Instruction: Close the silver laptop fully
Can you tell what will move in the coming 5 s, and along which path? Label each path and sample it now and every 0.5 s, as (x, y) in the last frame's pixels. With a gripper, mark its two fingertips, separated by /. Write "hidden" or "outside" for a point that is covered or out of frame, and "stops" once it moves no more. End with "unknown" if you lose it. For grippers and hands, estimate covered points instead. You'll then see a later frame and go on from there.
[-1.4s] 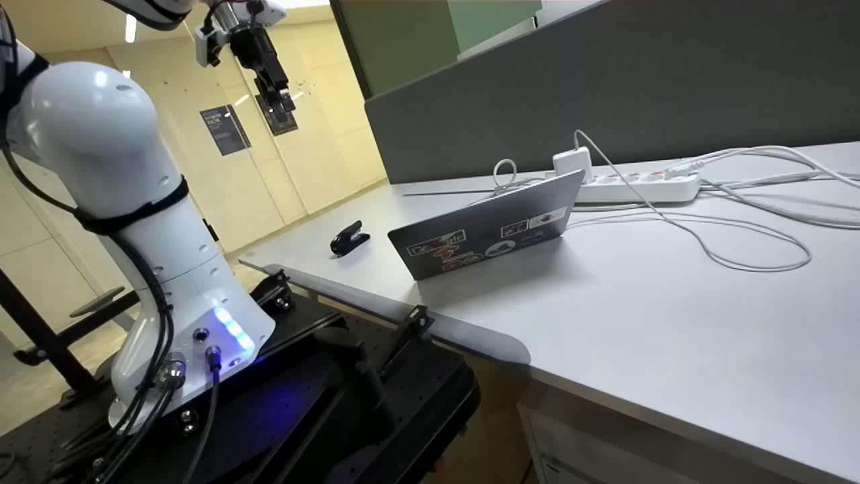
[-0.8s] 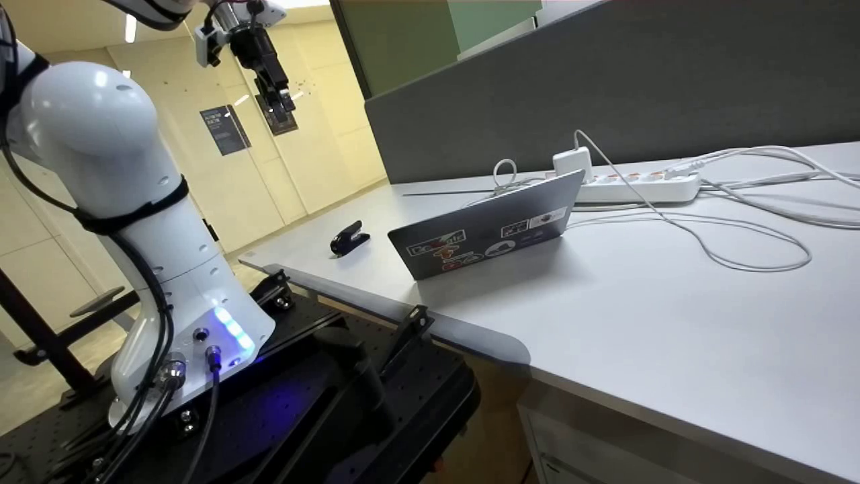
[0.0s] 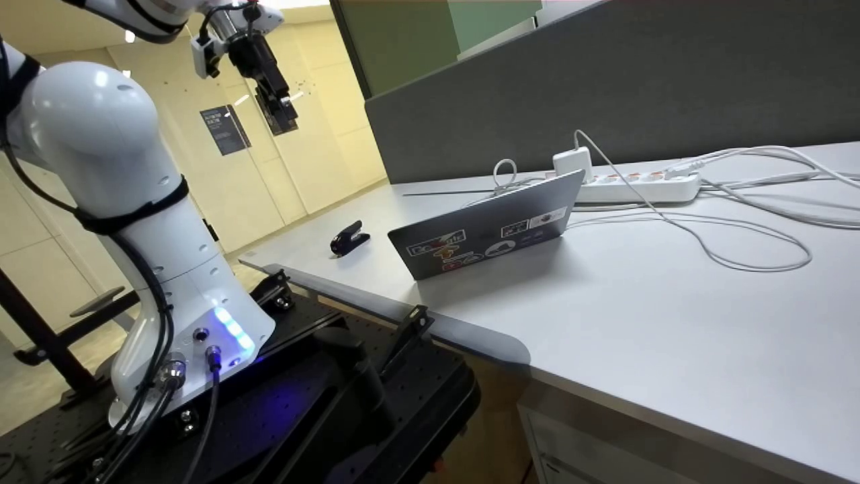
gripper: (295, 118)/(289, 128) (309, 116)/(307, 125) (315, 102)/(317, 109) (326, 91)/(328, 102) (366, 84)/(353, 98) (389, 95)/(357, 108) (410, 119)/(380, 125) (447, 179)/(420, 165) (467, 200)/(440, 178) (471, 204)/(447, 180) (487, 209)/(466, 182)

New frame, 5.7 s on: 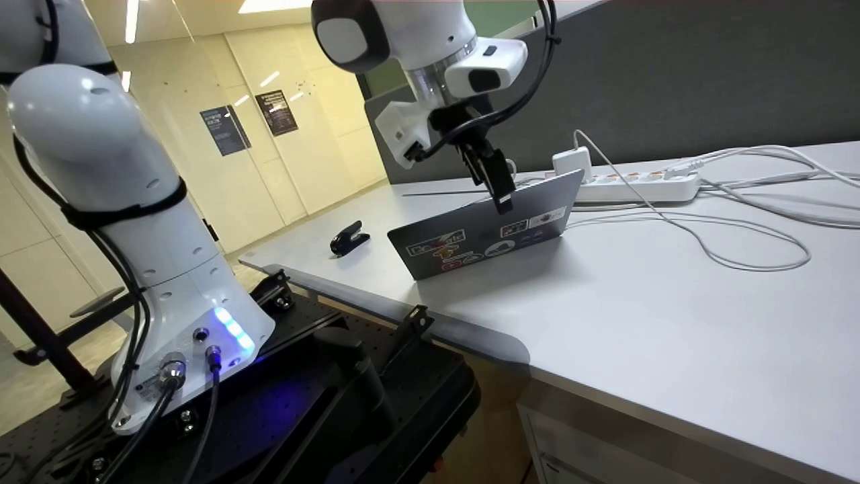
silver laptop with stickers: (488, 229) (487, 228) (485, 223) (482, 217) (477, 210) (471, 203) stops
gripper: (506, 210)/(482, 184) (506, 205)/(479, 183) (507, 200)/(477, 181) (503, 191)/(472, 177) (493, 174)/(462, 164) (485, 166)/(455, 159) (476, 160)/(447, 156) (466, 157)/(436, 155) (467, 157)/(436, 157) (470, 159)/(433, 168) (469, 145)/(433, 160)

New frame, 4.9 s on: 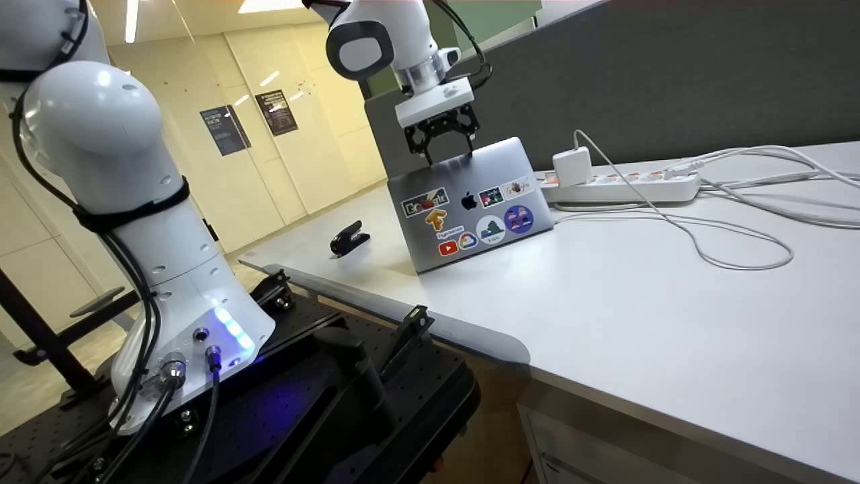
silver laptop with stickers: (469, 207) (469, 207) (469, 207) (469, 207) (469, 209) (470, 214) (471, 219) (473, 224) (476, 230) stops
gripper: (470, 149)/(434, 163) (465, 143)/(430, 158) (461, 151)/(425, 165) (457, 152)/(420, 167) (462, 151)/(425, 166) (479, 155)/(444, 169) (488, 170)/(455, 182) (484, 185)/(453, 197) (480, 196)/(450, 208) (483, 210)/(453, 220) (485, 211)/(454, 221)

